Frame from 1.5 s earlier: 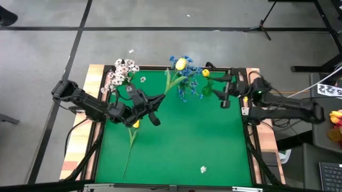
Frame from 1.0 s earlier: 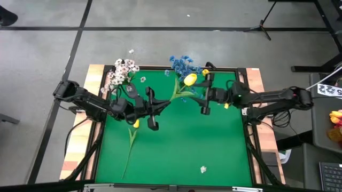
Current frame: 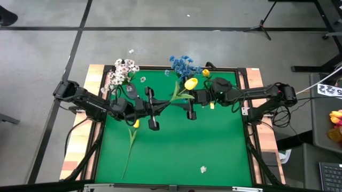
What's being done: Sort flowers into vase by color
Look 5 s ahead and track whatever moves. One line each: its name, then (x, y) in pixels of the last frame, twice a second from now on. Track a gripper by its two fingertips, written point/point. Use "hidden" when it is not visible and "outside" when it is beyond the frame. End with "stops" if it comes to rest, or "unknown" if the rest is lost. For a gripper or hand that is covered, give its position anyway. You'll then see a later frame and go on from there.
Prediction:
yellow tulip: (181, 94) (199, 87) (216, 81) (232, 74) (232, 70) (222, 69) (220, 69) (219, 69) (213, 74) (207, 78) (206, 78)
yellow tulip: (208, 80) (208, 80) (208, 80) (209, 80) (208, 80) (213, 71) (211, 83) stops
robot's left gripper: (170, 102)/(170, 102) (171, 102)/(171, 104) (170, 110)/(171, 119) (153, 118)/(152, 128) (151, 119)/(149, 129) (151, 120)/(150, 130) (152, 121)/(151, 131) (152, 121)/(151, 131) (153, 121)/(151, 132) (154, 122)/(153, 132) (153, 116)/(154, 124)
robot's right gripper: (171, 103)/(170, 95) (170, 99)/(169, 98) (196, 85)/(197, 84) (225, 69)/(226, 68) (225, 71)/(225, 71) (217, 71)/(217, 70) (214, 73)/(215, 73) (216, 73)/(216, 73) (211, 76)/(212, 74) (209, 79)/(213, 74) (217, 80)/(221, 74)

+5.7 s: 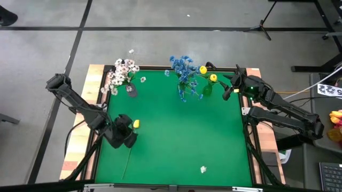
yellow tulip: (131, 144) (131, 144) (131, 144) (133, 144) (148, 134) (168, 120) (179, 110) (183, 105) (183, 104) (187, 103) (186, 101)
robot's left gripper: (134, 130)/(137, 135) (132, 133)/(136, 137) (133, 135)/(136, 137) (138, 137)/(138, 137) (152, 129)/(153, 130) (172, 117)/(173, 118) (180, 109)/(180, 110) (184, 107)/(184, 108) (184, 105)/(184, 106) (187, 105)/(187, 106) (187, 102)/(187, 103)
robot's right gripper: (219, 81)/(223, 75) (219, 81)/(223, 75) (219, 81)/(223, 75) (219, 81)/(223, 75) (227, 77)/(231, 71) (228, 94)/(227, 85) (204, 99)/(205, 90) (184, 104)/(183, 94) (184, 111)/(182, 102) (183, 108)/(182, 98) (183, 107)/(182, 99)

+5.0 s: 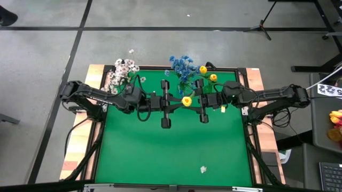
yellow tulip: (186, 101) (187, 101) (191, 100) (213, 88) (234, 72) (229, 67) (226, 66) (220, 68) (215, 69) (215, 72) (213, 73)
robot's left gripper: (187, 102)/(187, 103) (187, 101)/(187, 102) (187, 102)/(187, 105) (177, 96)/(178, 107) (153, 100)/(152, 111) (139, 98)/(139, 110) (137, 98)/(138, 109) (138, 98)/(138, 109) (138, 98)/(138, 109) (138, 98)/(138, 109) (135, 94)/(135, 105)
robot's right gripper: (183, 107)/(182, 99) (179, 102)/(179, 100) (181, 99)/(181, 99) (201, 87)/(201, 87) (229, 68)/(229, 67) (226, 67)/(226, 67) (221, 70)/(221, 70) (218, 72)/(218, 72) (213, 72)/(213, 72) (212, 75)/(214, 72) (215, 78)/(217, 74)

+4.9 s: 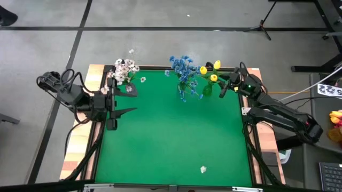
yellow tulip: (214, 73) (212, 73) (209, 74) stops
robot's left gripper: (136, 97)/(136, 108) (128, 90)/(128, 100) (128, 92)/(128, 101) (129, 108)/(128, 116) (128, 110)/(126, 119) (130, 111)/(128, 119) (127, 116)/(124, 124) (126, 124)/(121, 131) (122, 132)/(117, 138) (121, 135)/(116, 141) (121, 135)/(116, 141)
robot's right gripper: (213, 77)/(216, 73) (222, 80)/(224, 76) (229, 100)/(229, 94) (228, 100)/(228, 95) (221, 112)/(221, 107) (221, 116)/(221, 111) (219, 116)/(219, 111) (215, 109)/(216, 105) (215, 118)/(215, 113) stops

